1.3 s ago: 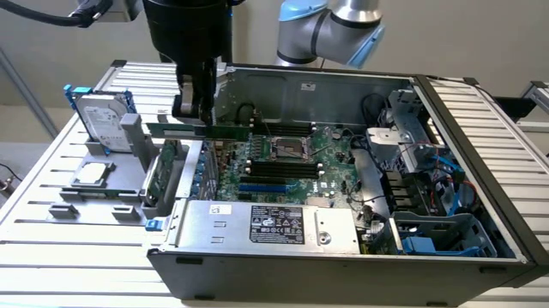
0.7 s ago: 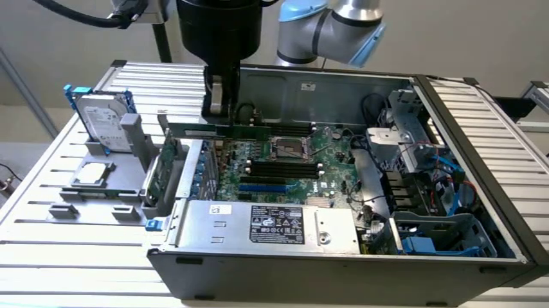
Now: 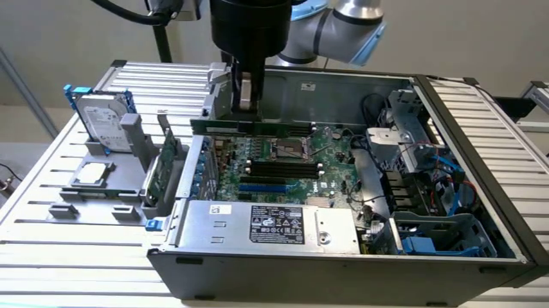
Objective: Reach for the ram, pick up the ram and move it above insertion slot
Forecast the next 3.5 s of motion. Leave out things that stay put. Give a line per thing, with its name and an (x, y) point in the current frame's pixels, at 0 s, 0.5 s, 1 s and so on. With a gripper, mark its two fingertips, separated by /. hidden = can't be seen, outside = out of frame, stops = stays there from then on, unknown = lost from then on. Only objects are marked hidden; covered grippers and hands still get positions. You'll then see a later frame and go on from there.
green RAM stick: (240, 128) (251, 124) (261, 120) (269, 114) (277, 108) (283, 102) (286, 100) (289, 98)
gripper: (248, 127)/(248, 128) (259, 123)/(259, 124) (268, 118)/(268, 120) (277, 113)/(277, 115) (284, 107)/(284, 109) (289, 101)/(289, 102) (294, 97)/(294, 98) (296, 96)/(296, 98)

